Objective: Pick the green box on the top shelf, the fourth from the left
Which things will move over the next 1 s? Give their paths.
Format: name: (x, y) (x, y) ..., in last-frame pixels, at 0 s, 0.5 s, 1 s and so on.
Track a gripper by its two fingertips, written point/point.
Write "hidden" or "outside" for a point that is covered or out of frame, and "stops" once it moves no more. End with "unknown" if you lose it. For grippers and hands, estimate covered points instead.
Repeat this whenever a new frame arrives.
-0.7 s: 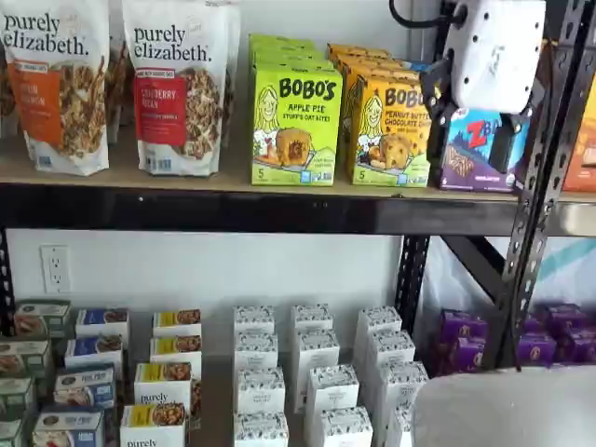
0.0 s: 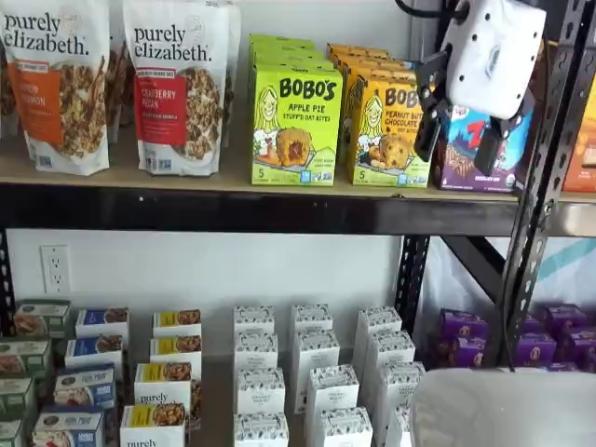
white gripper with black fingers: (423, 159)/(483, 173) (409, 152)/(468, 165) (379, 137)/(438, 149)

